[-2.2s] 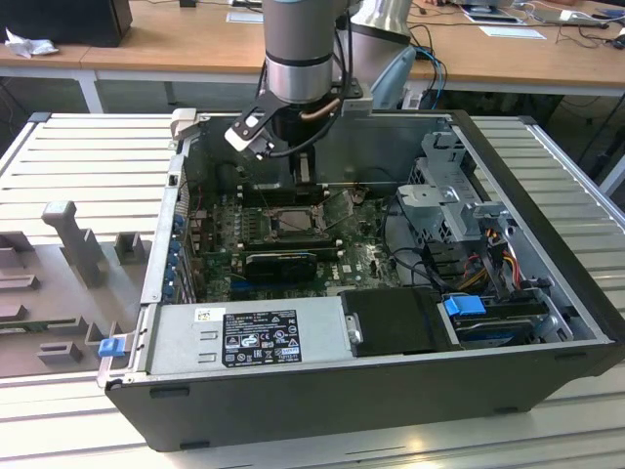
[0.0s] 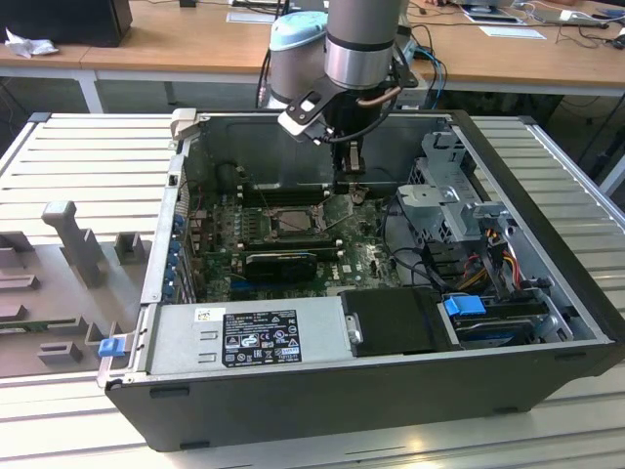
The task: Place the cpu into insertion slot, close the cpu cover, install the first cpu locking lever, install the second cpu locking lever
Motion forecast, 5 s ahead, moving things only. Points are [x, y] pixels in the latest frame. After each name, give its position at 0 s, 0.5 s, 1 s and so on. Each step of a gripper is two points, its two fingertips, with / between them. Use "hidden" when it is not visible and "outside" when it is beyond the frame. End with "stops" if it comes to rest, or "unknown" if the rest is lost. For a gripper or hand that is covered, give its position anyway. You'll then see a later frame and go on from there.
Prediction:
gripper: [339, 193]/[339, 193] [345, 193]/[345, 193] [354, 194]/[354, 194] [360, 199]/[360, 199] [364, 202]/[364, 202] [360, 203]/[360, 203] [355, 203]/[355, 203] stops

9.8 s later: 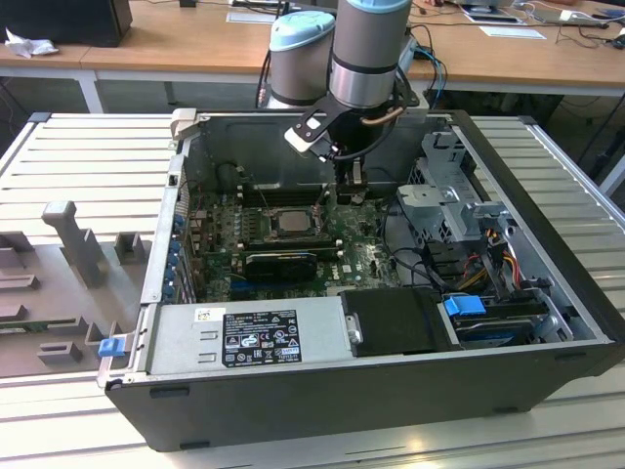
metal CPU socket cover: [325, 205] [324, 205] [322, 205] [321, 205] [320, 205] [319, 205] [318, 205] [317, 205] [313, 207] [298, 219] [295, 221]
gripper: [342, 204]/[342, 204] [339, 204]/[339, 204] [336, 204]/[336, 204] [333, 204]/[333, 204] [332, 204]/[332, 204] [331, 204]/[331, 204] [330, 204]/[330, 204] stops

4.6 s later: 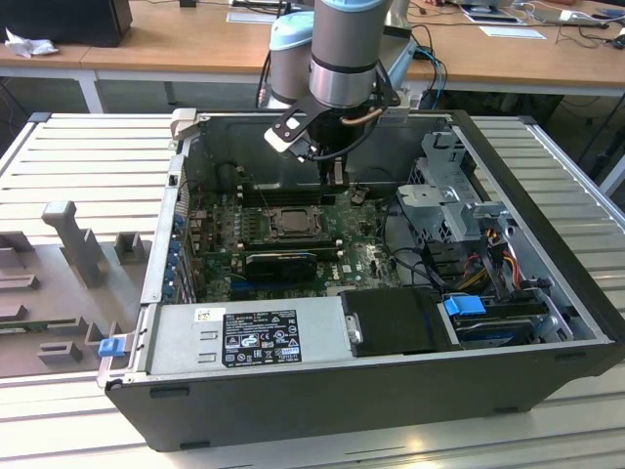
gripper: [326, 204]/[326, 204] [325, 204]/[325, 204] [325, 204]/[325, 204] [323, 204]/[323, 204] [322, 204]/[322, 204] [319, 204]/[319, 204] [317, 204]/[317, 204] [315, 204]/[315, 204] stops

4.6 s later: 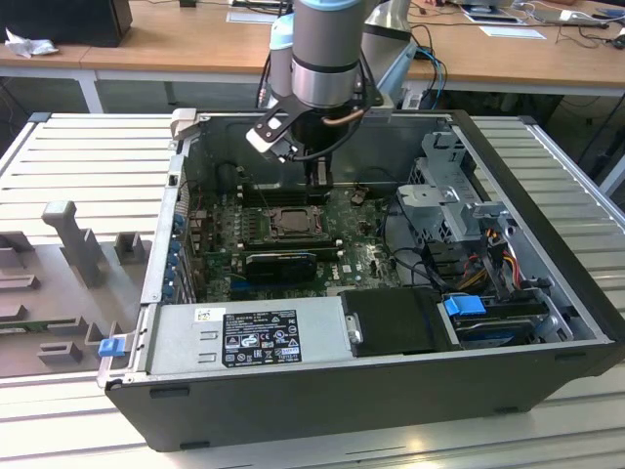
gripper: [313, 204]/[313, 204] [311, 205]/[311, 204] [308, 205]/[308, 204] [306, 205]/[306, 204] [303, 205]/[303, 205] [299, 205]/[298, 205] [294, 205]/[294, 205] stops

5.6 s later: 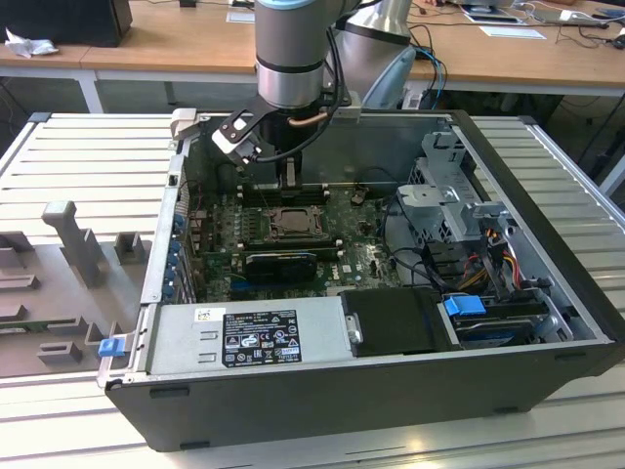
gripper: [287, 206]/[287, 205] [286, 206]/[286, 205] [284, 206]/[284, 206] [282, 206]/[282, 206] [279, 206]/[279, 206] [277, 205]/[277, 205] [277, 199]/[277, 199] [277, 196]/[277, 196] [277, 190]/[277, 190] stops

